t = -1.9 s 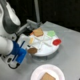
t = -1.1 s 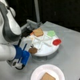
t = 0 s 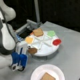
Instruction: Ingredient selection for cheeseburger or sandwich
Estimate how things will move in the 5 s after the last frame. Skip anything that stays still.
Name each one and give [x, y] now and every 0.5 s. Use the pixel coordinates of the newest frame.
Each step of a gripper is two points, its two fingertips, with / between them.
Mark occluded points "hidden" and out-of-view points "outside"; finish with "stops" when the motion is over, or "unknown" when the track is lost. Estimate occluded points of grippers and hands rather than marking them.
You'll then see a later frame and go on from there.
brown burger patty: [32, 51] [32, 51] [32, 51] [32, 51] [32, 51] [32, 51] [32, 51] [33, 51] [32, 51] [31, 51] [29, 52]
gripper: [28, 57]/[30, 48] [28, 56]/[30, 47] [29, 56]/[31, 47] [30, 56]/[32, 46] [30, 55]/[32, 46] [30, 56]/[32, 46] [31, 55]/[32, 47] [31, 52]/[32, 50] [31, 51]/[31, 51] [29, 52]/[30, 51] [28, 52]/[28, 52]

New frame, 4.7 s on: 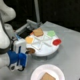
brown burger patty: [30, 51] [29, 52] [30, 54] [35, 57] [40, 64] [42, 69] [43, 72] [45, 74] [48, 75] [48, 76] [48, 76]
gripper: [29, 52]/[29, 51] [27, 53]/[27, 53] [26, 54]/[27, 54] [34, 57]/[34, 56] [38, 64]/[38, 63] [40, 70]/[40, 69] [41, 72]/[41, 71] [44, 73]/[44, 73] [45, 78]/[46, 77] outside/[47, 79] [46, 79]/[47, 79]

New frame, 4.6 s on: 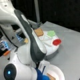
gripper: [46, 79]/[47, 79] [46, 79]/[47, 79] [46, 79]/[46, 79] [46, 79]/[46, 79] outside/[46, 77] outside/[47, 74] outside/[45, 73] outside/[44, 69] [37, 76]/[43, 63] [34, 63]/[41, 52] [30, 50]/[38, 41]

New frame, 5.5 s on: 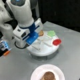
gripper: [28, 45]/[37, 37] [31, 41]/[39, 34] [32, 40]/[39, 34] [33, 38]/[40, 32] [34, 38]/[41, 33] [35, 40]/[42, 34] [36, 40]/[43, 34] [37, 41]/[44, 35] [38, 42]/[45, 36] [39, 44]/[46, 38] [39, 44]/[46, 38]

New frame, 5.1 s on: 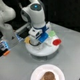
yellow cheese slice: [29, 40] [29, 40] [29, 40] [29, 40] [29, 40] [29, 40] [29, 41] [28, 42] [28, 43] [29, 46] [31, 48]
bread slice: hidden hidden hidden hidden hidden hidden hidden [35, 33] [34, 34] [31, 36] [30, 38]
green lettuce leaf: [51, 34] [51, 34] [51, 34] [51, 34] [51, 34] [51, 34] [51, 33] [49, 33] [48, 32] hidden hidden
red tomato slice: [57, 42] [57, 42] [57, 42] [57, 42] [57, 42] [57, 42] [57, 42] [57, 40] [57, 39] [55, 36] [53, 34]
gripper: [39, 44]/[46, 38] [37, 44]/[44, 38] [37, 45]/[44, 39] [37, 45]/[44, 39] [38, 45]/[44, 39] [39, 45]/[45, 39] [40, 45]/[45, 39] [40, 46]/[44, 39] [41, 46]/[44, 39] [43, 45]/[42, 39] [44, 45]/[41, 39]

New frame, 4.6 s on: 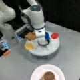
yellow cheese slice: [30, 47] [31, 48] [33, 50] [34, 50] stops
bread slice: [31, 36] [29, 38] [29, 40] [28, 41] stops
red tomato slice: [55, 36] [53, 34] [51, 33] [50, 33] stops
gripper: [43, 45]/[42, 39] [45, 45]/[41, 39] [46, 44]/[41, 40] [46, 44]/[41, 40] [45, 44]/[40, 39] [45, 43]/[40, 38] [45, 41]/[41, 36] [45, 39]/[41, 34] [44, 38]/[42, 32] [41, 37]/[41, 30] [37, 35]/[41, 28]

